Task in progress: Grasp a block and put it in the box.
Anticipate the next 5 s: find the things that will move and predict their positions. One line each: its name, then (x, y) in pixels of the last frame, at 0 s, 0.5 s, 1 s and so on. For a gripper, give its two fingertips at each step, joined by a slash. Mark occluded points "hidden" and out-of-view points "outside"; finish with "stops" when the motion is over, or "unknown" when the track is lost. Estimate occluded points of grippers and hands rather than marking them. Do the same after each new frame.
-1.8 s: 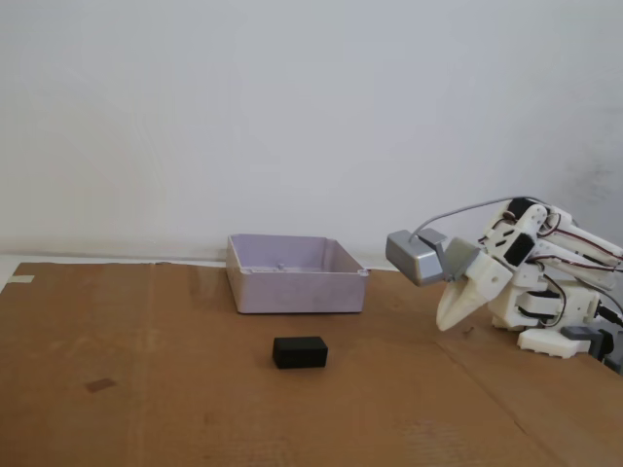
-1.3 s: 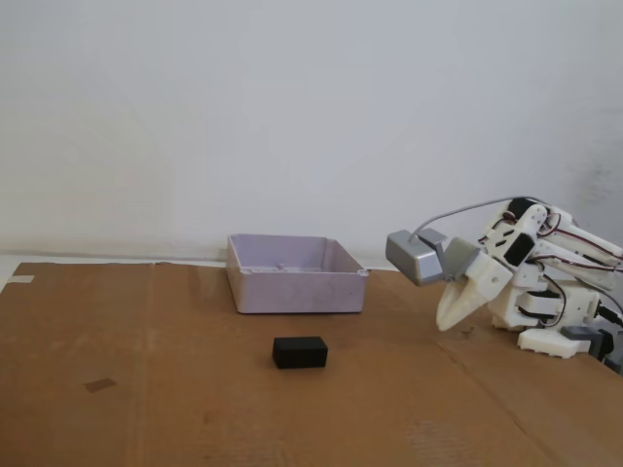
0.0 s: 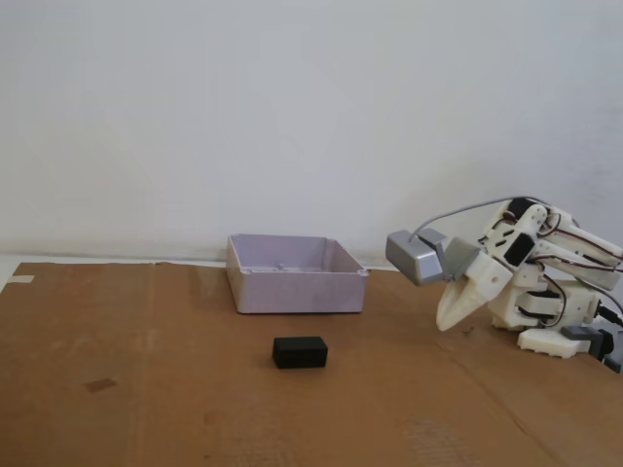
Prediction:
gripper: (439, 325)/(439, 325) (439, 325)/(439, 325) (434, 325)/(434, 325) (407, 308)/(407, 308) (411, 311)/(411, 311) (396, 279)/(396, 279) (399, 274)/(399, 274) (387, 270)/(387, 270) (365, 292)/(365, 292) (342, 298)/(332, 289) (327, 302)/(294, 270)

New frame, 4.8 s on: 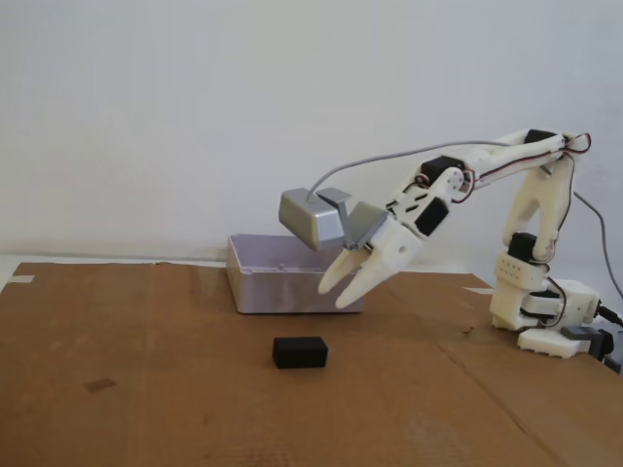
gripper: (330, 303)/(307, 280) (328, 300)/(287, 260) (330, 318)/(286, 280) (318, 316)/(274, 276) (320, 330)/(275, 292) (320, 342)/(274, 306) (309, 348)/(262, 312) (304, 352)/(257, 318) (302, 361)/(255, 328) (302, 367)/(255, 335) (298, 368)/(251, 334)

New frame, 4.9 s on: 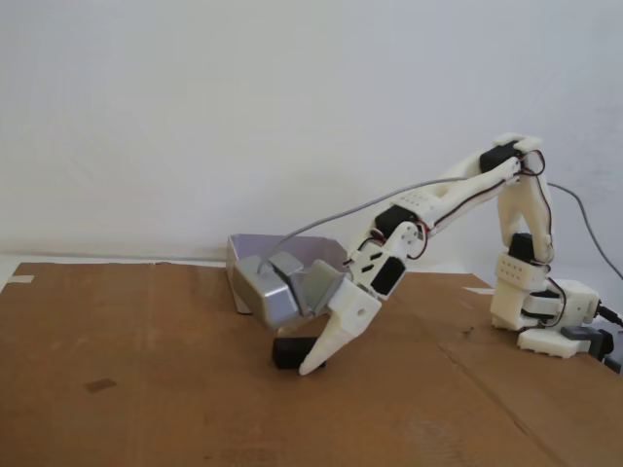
black block: (300, 352) (299, 353) (299, 353) (300, 354) (301, 355) (301, 355) (285, 341) (283, 324) (288, 276) (293, 227) (298, 189)
gripper: (299, 366)/(251, 333) (298, 368)/(251, 334) (294, 368)/(265, 347) (293, 369)/(264, 349) (292, 368)/(275, 356) (292, 368)/(275, 356) (274, 349)/(258, 334) (271, 331)/(256, 316) (261, 284)/(247, 268) (272, 223)/(261, 205) (285, 183)/(276, 165)

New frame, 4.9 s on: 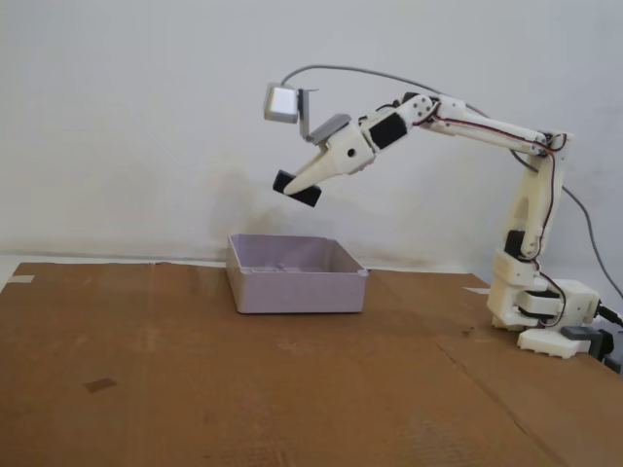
black block: (297, 189) (304, 192) (311, 194) (313, 206) (312, 219) (306, 228) (300, 241) (298, 256) (297, 265) (298, 269) (299, 279)
gripper: (283, 190)/(273, 172) (291, 172)/(283, 155) (297, 185)/(289, 170) (303, 216)/(294, 202) (301, 214)/(293, 200) (293, 228)/(285, 213) (284, 244)/(275, 230) (282, 260)/(272, 246) (285, 267)/(276, 253) stops

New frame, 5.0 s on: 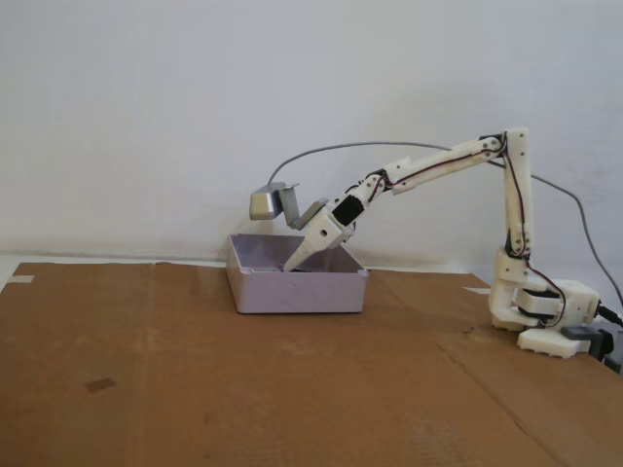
gripper: (285, 267)/(274, 251) (283, 260)/(273, 244) (278, 213)/(271, 194) (292, 191)/(291, 189) (316, 192)/(316, 192) (340, 207)/(339, 206) (366, 216)/(366, 216) (379, 227)/(379, 227) (385, 235)/(385, 235) (389, 263)/(389, 263) (391, 270)/(391, 270)

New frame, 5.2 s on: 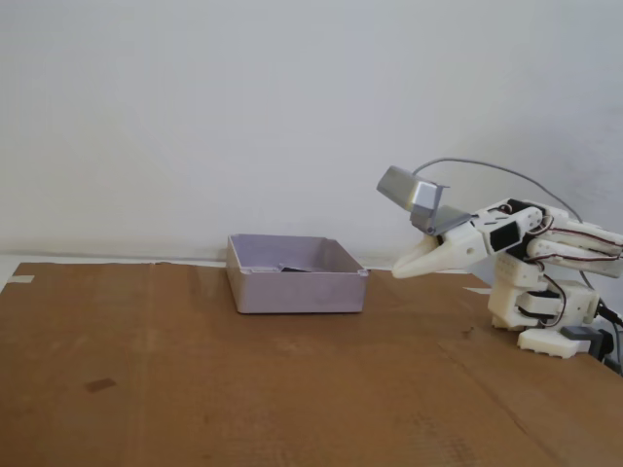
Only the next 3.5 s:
gripper: (392, 270)/(392, 270) (406, 299)/(406, 299) (425, 321)/(425, 321) (441, 332)/(441, 332) stops

